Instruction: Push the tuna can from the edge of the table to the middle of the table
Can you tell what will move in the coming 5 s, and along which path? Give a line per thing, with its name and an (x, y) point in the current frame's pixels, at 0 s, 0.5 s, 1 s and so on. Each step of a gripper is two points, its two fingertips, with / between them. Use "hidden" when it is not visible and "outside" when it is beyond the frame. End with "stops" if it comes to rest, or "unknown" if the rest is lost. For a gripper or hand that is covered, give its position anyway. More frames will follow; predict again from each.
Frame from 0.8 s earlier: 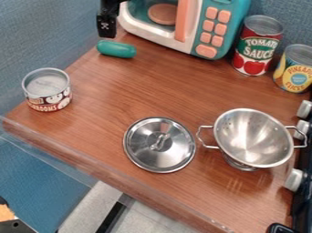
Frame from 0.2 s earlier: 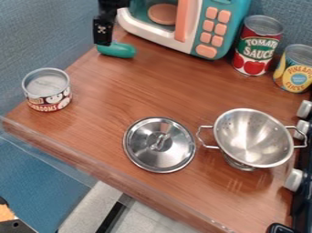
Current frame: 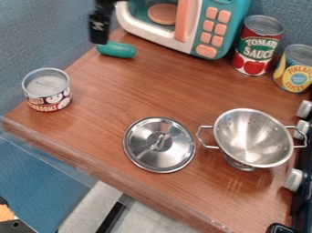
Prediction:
short can with mushroom label: (47, 90) (47, 90) (47, 90) (47, 90) (52, 89) (55, 87) (65, 84) (93, 90) (117, 96) (117, 96) (135, 98)
black robot gripper: (98, 42)/(100, 22) (39, 65)/(40, 42) (2, 94)/(3, 68) (6, 111)/(7, 83) (14, 108)/(15, 81) (22, 101)/(23, 75) (34, 99)/(35, 73) (52, 97)/(53, 72) (66, 98)/(68, 72) (73, 110)/(73, 83) (104, 115)/(99, 88)

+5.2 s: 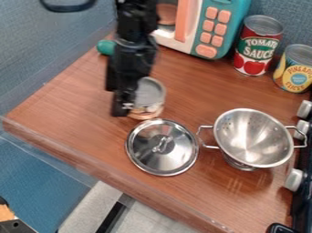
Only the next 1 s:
short can with mushroom label: (144, 98) (181, 96) (216, 96)
black robot gripper: (119, 115)/(111, 89) (158, 114)/(148, 89) (196, 115)/(184, 90)

